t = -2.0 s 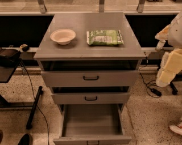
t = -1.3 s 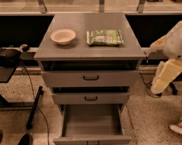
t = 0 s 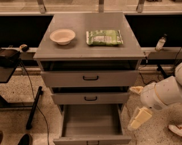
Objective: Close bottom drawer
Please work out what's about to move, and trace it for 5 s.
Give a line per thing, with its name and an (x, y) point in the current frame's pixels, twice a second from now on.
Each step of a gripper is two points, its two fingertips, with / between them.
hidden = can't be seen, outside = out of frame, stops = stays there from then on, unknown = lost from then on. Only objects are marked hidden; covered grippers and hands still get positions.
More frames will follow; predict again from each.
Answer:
white robot gripper with yellow fingers: (130, 89)/(130, 128) (120, 99)/(119, 136) (115, 106)/(117, 141) (111, 113)/(114, 144) (108, 117)/(107, 144) (105, 121)/(104, 144) (103, 123)/(102, 144) (107, 128)/(106, 144) (108, 139)/(108, 144) (107, 141)/(108, 144) (106, 144)/(107, 144)

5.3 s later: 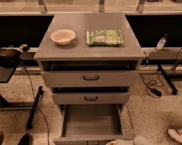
grey drawer with black handle: (92, 126) (92, 126) (92, 126) (92, 125) (92, 125) (92, 123) (92, 117) (92, 114) (92, 111) (92, 108) (92, 107)
white robot gripper with yellow fingers: (106, 144)/(107, 144) (105, 144)/(106, 144) (105, 144)/(105, 144) (104, 144)/(104, 144) (104, 144)/(103, 144) (102, 141)/(101, 143) (101, 134)/(99, 137) (98, 127)/(96, 129) (94, 121)/(93, 123) (93, 117)/(91, 119) (92, 115)/(91, 116)

